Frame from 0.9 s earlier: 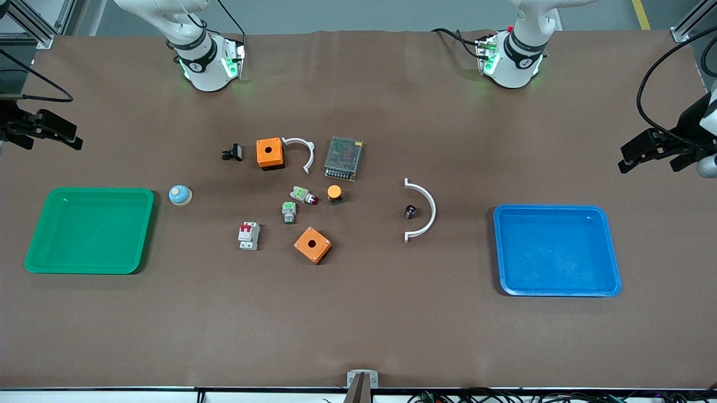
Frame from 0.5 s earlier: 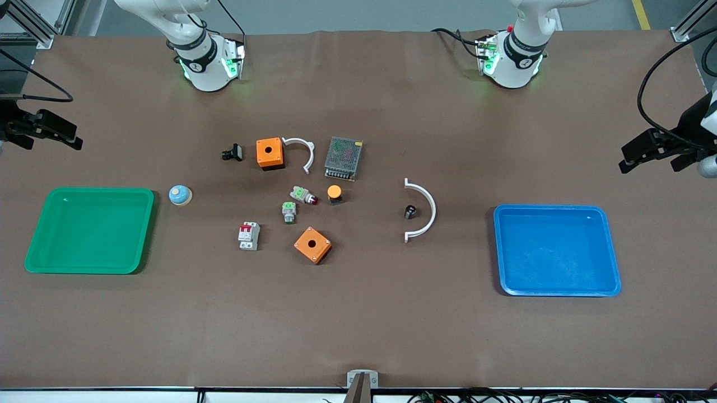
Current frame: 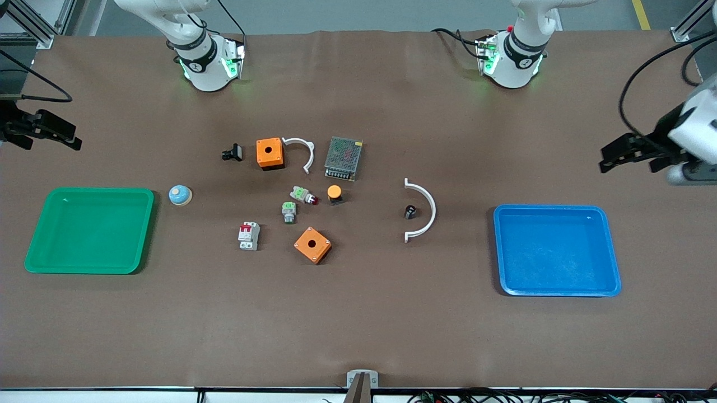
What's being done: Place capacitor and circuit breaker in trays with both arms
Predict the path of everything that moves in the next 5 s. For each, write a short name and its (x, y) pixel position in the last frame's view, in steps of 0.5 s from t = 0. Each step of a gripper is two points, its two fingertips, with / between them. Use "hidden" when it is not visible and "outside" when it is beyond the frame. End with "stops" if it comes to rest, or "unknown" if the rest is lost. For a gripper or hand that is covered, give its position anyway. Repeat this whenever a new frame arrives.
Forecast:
white and red circuit breaker: (249, 235) (249, 235) (249, 235) (249, 235) (249, 235) (249, 235) (247, 235) (194, 236) (111, 233) (80, 227) (90, 227)
small black capacitor: (410, 212) (410, 212) (410, 212) hidden hidden hidden hidden hidden hidden (512, 231) (544, 241)
robot's left gripper: (603, 169)/(649, 169) (509, 185)/(549, 183) (437, 202)/(472, 195) (400, 207)/(430, 198) (397, 212)/(425, 204) (396, 213)/(421, 206) (402, 212)/(416, 208) (405, 215)/(414, 212) (441, 223)/(451, 220) (514, 236)/(525, 234) (548, 242)/(559, 241)
robot's right gripper: (33, 145)/(78, 145) (33, 156)/(77, 157) (86, 216)/(124, 215) (175, 231)/(208, 233) (215, 238)/(245, 239) (233, 239)/(262, 241) (240, 240)/(255, 241) (197, 241)/(210, 242) (96, 236)/(109, 237) (72, 232)/(84, 233) (83, 232)/(95, 233)

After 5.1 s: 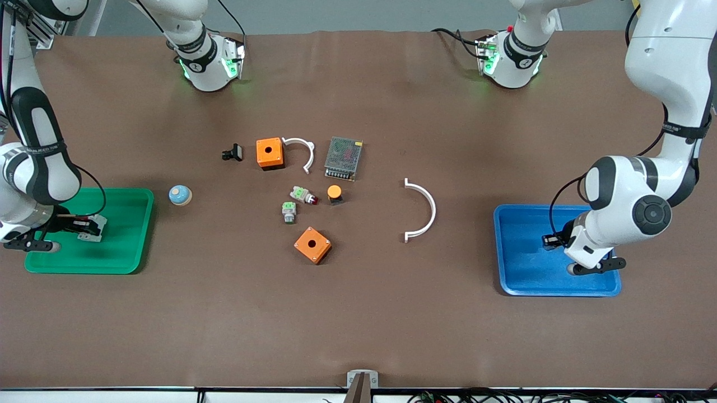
robot's left gripper: (546, 243)/(557, 241) (548, 245)/(558, 244) (545, 249)/(555, 247) (549, 248)/(578, 243) (575, 206)/(612, 202) (612, 164)/(652, 160) (632, 156)/(677, 153) (638, 157)/(682, 153) stops
robot's right gripper: (85, 232)/(96, 232) (73, 235)/(99, 235) (61, 240)/(95, 238) (66, 203)/(103, 207) (54, 190)/(96, 192) (49, 185)/(92, 187) (45, 176)/(88, 177) (38, 159)/(82, 159) (28, 147)/(74, 146) stops

